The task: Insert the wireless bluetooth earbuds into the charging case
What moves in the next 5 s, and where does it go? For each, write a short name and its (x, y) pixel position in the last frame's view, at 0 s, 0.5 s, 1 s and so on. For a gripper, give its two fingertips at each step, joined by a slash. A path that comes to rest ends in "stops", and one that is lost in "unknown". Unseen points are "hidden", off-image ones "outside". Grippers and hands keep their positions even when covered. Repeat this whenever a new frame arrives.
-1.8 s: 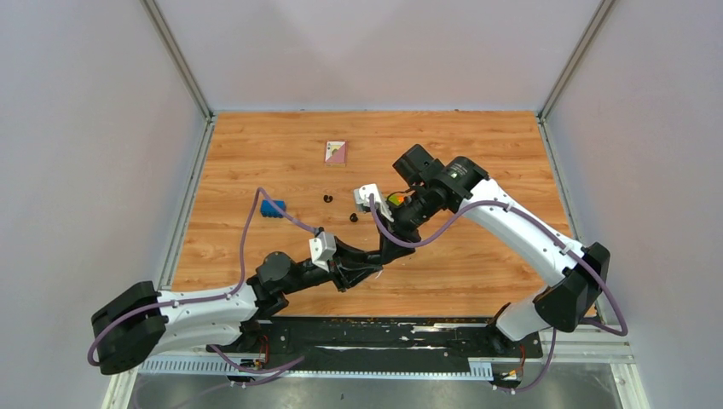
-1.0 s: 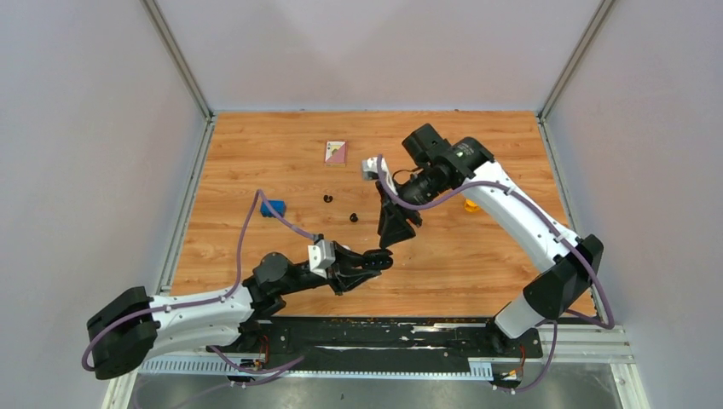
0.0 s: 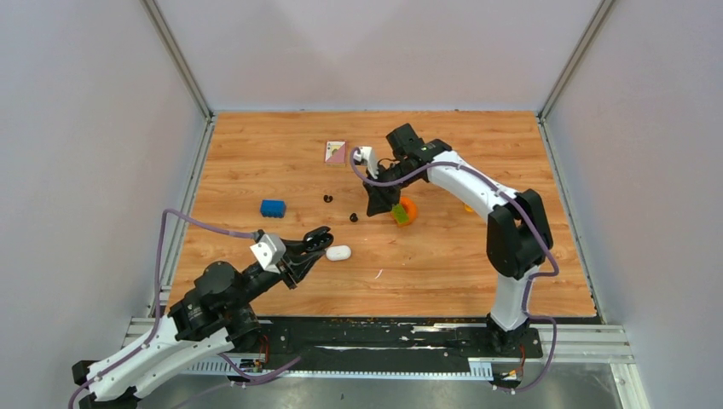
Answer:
black charging case: (319, 237) (321, 236) (316, 236) (308, 233) (308, 233) (308, 234) (309, 234) (310, 234) (316, 237) (327, 244) (339, 255)
black earbud: (328, 199) (328, 199) (328, 199) hidden hidden hidden hidden hidden hidden (373, 181) (369, 217)
robot's left gripper: (320, 242)/(325, 249) (322, 240)/(327, 246) (315, 239)/(320, 246) (310, 236)/(315, 243) (310, 236)/(315, 243) (311, 237)/(316, 244) (312, 237)/(317, 244) (312, 237)/(317, 244) (315, 238)/(320, 246) (329, 248)/(333, 256) (341, 260)/(344, 268)
robot's right gripper: (368, 214)/(369, 209) (349, 201)/(350, 196) (330, 203)/(330, 196) (331, 207)/(330, 200) (332, 211)/(331, 204) (328, 206)/(327, 199) (326, 205)/(325, 197) (327, 198)/(326, 193) (330, 192)/(330, 191) (373, 166)/(373, 165) (376, 220)/(376, 219)

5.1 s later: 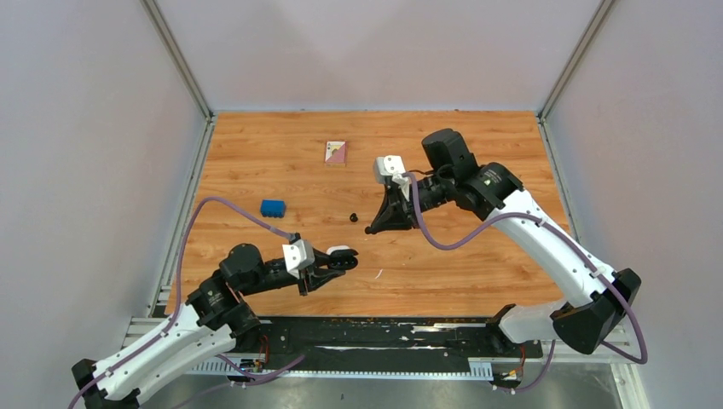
black charging case: (342, 259) (343, 254) (346, 252) (346, 253) (346, 255) (346, 254) (346, 253) (328, 238) (311, 227) (304, 221) (304, 222)
black earbud: (368, 230) (365, 253) hidden hidden hidden hidden hidden hidden hidden hidden hidden
robot's left gripper: (343, 262)/(345, 270) (343, 257)/(345, 266) (345, 256)/(347, 264) (346, 258)/(348, 266) (346, 259)/(348, 267) (346, 258)/(348, 267) (345, 257)/(347, 265) (331, 243)/(335, 251) (307, 227)/(313, 233) stops
robot's right gripper: (371, 230)/(371, 228) (368, 253)/(368, 251) (361, 260)/(361, 258) (357, 256)/(356, 254) (354, 256)/(354, 255) (354, 259)/(352, 253) (385, 232)/(384, 226) (385, 217)/(386, 213) (355, 222)/(356, 220) (346, 216)/(349, 214) (347, 218)/(351, 215)

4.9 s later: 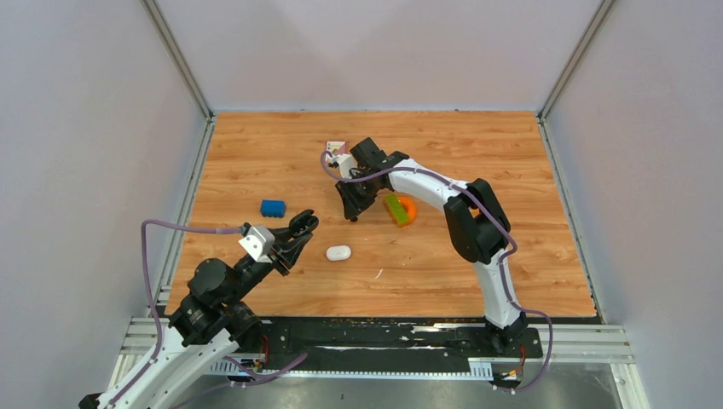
black charging case: (304, 221) (305, 222) (306, 223) (306, 225) (307, 225) (307, 225) (307, 225) (307, 225) (308, 225) (314, 228) (328, 240)
robot's left gripper: (305, 225)/(311, 231) (306, 226)/(312, 232) (307, 226)/(313, 233) (307, 227)/(314, 234) (308, 227)/(314, 234) (308, 228)/(314, 234) (308, 228)/(314, 234) (309, 228)/(315, 234) (309, 228)/(315, 234) (313, 231)/(319, 237) (330, 243)/(334, 251)
robot's right gripper: (347, 217)/(350, 214) (348, 221)/(352, 218) (350, 219)/(353, 216) (350, 218)/(354, 215) (358, 215)/(362, 212) (360, 214)/(363, 211) (360, 211)/(363, 209) (358, 209)/(360, 207) (360, 209)/(361, 207) (371, 203)/(371, 202) (391, 194)/(391, 193)

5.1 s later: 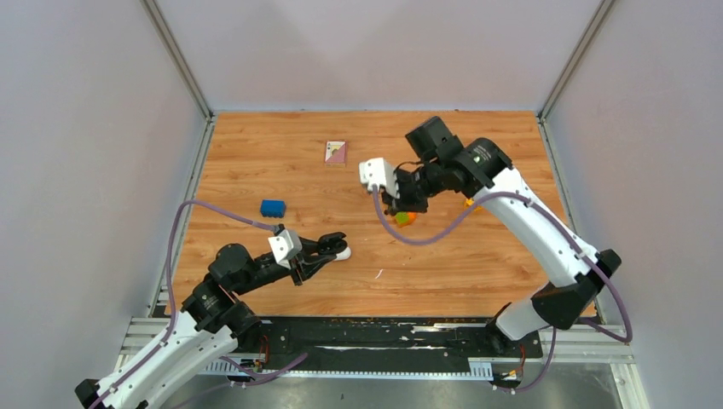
black charging case: (332, 243) (340, 252) (338, 253) (336, 253) hidden hidden hidden (338, 252) (338, 248) (352, 241) (377, 252)
robot's left gripper: (332, 246)/(336, 254) (339, 255)/(342, 263) (338, 254)/(340, 263) (336, 253)/(339, 262) (336, 253)/(339, 262) (336, 252)/(338, 261) (336, 253)/(338, 261) (335, 251)/(338, 260) (337, 249)/(340, 257) (349, 232)/(354, 236) (374, 257)/(380, 258)
robot's right gripper: (389, 211)/(389, 210) (369, 246)/(369, 245) (337, 246)/(337, 244) (332, 255)/(331, 254) (328, 255)/(327, 254) (327, 256)/(326, 250) (355, 263)/(347, 239) (360, 262)/(351, 238) (420, 224)/(424, 203) (429, 226)/(445, 210) (431, 221)/(448, 205)

